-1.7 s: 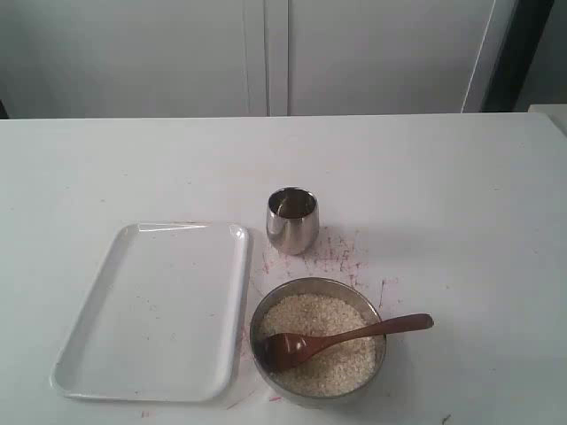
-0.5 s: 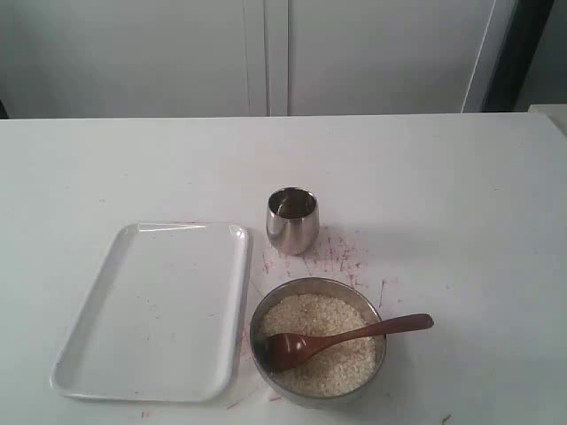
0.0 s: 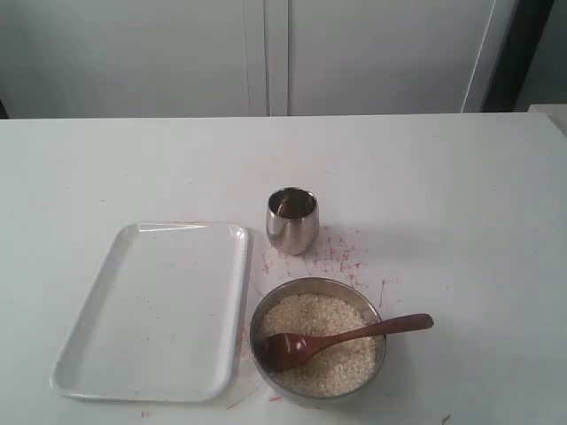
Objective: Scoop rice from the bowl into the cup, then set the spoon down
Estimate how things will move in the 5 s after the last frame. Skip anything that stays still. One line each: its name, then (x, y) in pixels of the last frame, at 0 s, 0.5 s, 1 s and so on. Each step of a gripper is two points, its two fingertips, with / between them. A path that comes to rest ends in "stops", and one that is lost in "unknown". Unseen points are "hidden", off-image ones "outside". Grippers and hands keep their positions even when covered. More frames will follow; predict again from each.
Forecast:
robot's right gripper: outside outside outside (522, 15)/(522, 15) (370, 147)/(370, 147) (403, 224)/(403, 224) (467, 330)/(467, 330) (432, 353)/(419, 320) (416, 359)/(390, 299) (411, 359)/(387, 302) (409, 358)/(387, 303)

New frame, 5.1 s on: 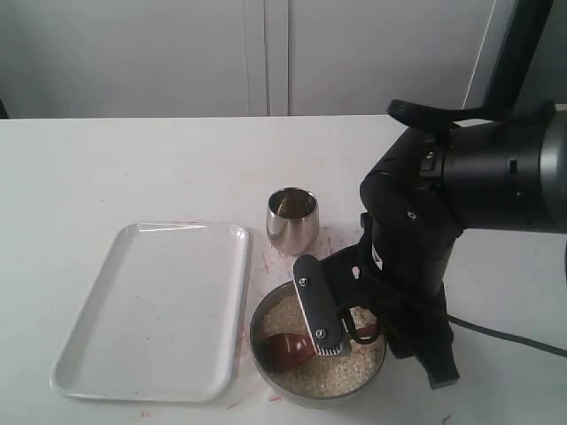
brown wooden spoon: (342, 339) (342, 339) (345, 338) (352, 324) (379, 270) (394, 267) (386, 282) (393, 301) (381, 313) (375, 321) (364, 332)
robot's right gripper: (408, 358)/(386, 304) (405, 351)/(387, 308) (401, 344)/(390, 319) (410, 328)/(402, 311) (446, 267)/(438, 248) (472, 247)/(463, 227) (468, 261)/(457, 243) (455, 253)/(441, 237) (446, 261)/(433, 244) (449, 271)/(435, 254) (432, 282)/(418, 266)

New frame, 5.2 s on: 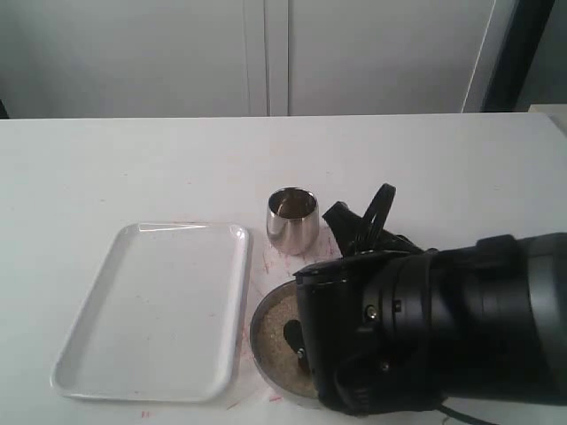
brown wooden spoon: (359, 337) (357, 342) (359, 341) (360, 336) (365, 326) (372, 278) (365, 236) (358, 193) (353, 168) (350, 167) (352, 158)
robot's right gripper: (425, 287)/(411, 271) (409, 308)/(395, 291) (422, 320)/(414, 299) (433, 340)/(431, 317) (447, 357)/(450, 335) (442, 323)/(449, 305) (419, 275)/(428, 260) (393, 223)/(400, 210) (398, 192)/(403, 178) (392, 185)/(393, 170) (406, 156)/(404, 141)

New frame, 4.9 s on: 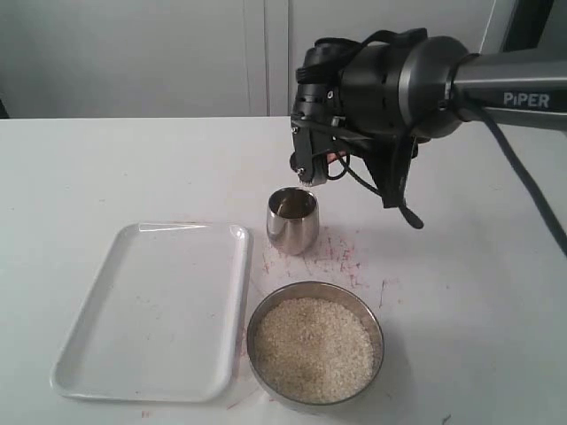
brown wooden spoon: (353, 156) (350, 169) (341, 170) (339, 167) (337, 169) (337, 171) (336, 172) (338, 171) (340, 169) (337, 169) (334, 155)
robot's right gripper: (406, 157)/(404, 142) (409, 167)/(405, 153) (399, 159)/(394, 145) (394, 146)/(388, 132) (399, 147)/(393, 133) (395, 152)/(389, 138) (396, 153)/(390, 139) (395, 157)/(389, 143) (397, 151)/(391, 137) (401, 144)/(395, 130) (395, 150)/(390, 136)

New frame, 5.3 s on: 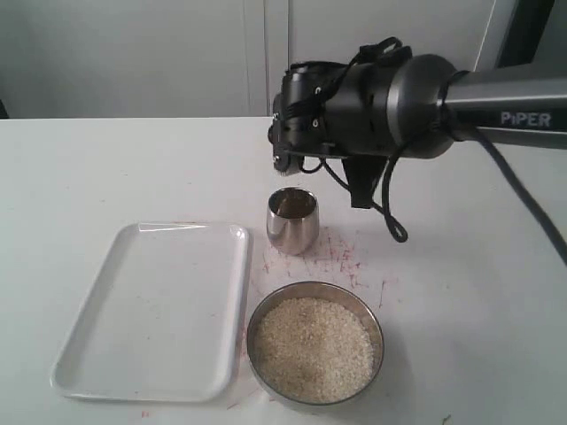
brown wooden spoon: (333, 144) (272, 71) (186, 67) (118, 93) (111, 121) (105, 150) (114, 205) (134, 258) (144, 272) (150, 283) (152, 287)
robot's right gripper: (387, 147)/(388, 132) (310, 125)/(325, 114) (154, 88)/(178, 100) (83, 167)/(108, 175) (92, 188)/(115, 189) (99, 219)/(121, 214) (128, 280)/(147, 272) (147, 327)/(165, 321) (155, 317)/(172, 310) (157, 327)/(173, 320) (162, 333)/(178, 326)

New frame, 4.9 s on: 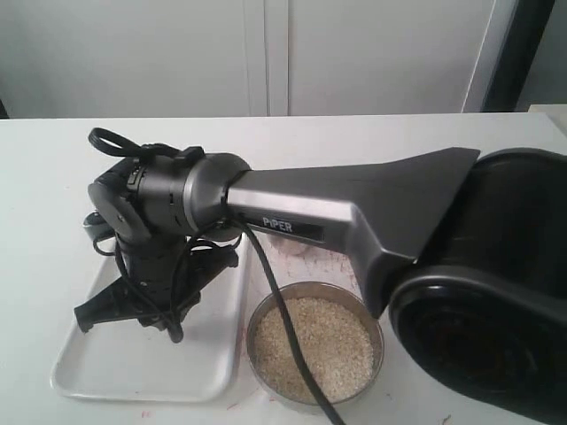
brown wooden spoon: (150, 283) (155, 290) (158, 293) stops
robot's right gripper: (158, 327)/(174, 320) (163, 336)/(179, 329) (167, 339)/(182, 331) (155, 349)/(201, 326) (75, 212)/(136, 199) outside outside outside outside stops

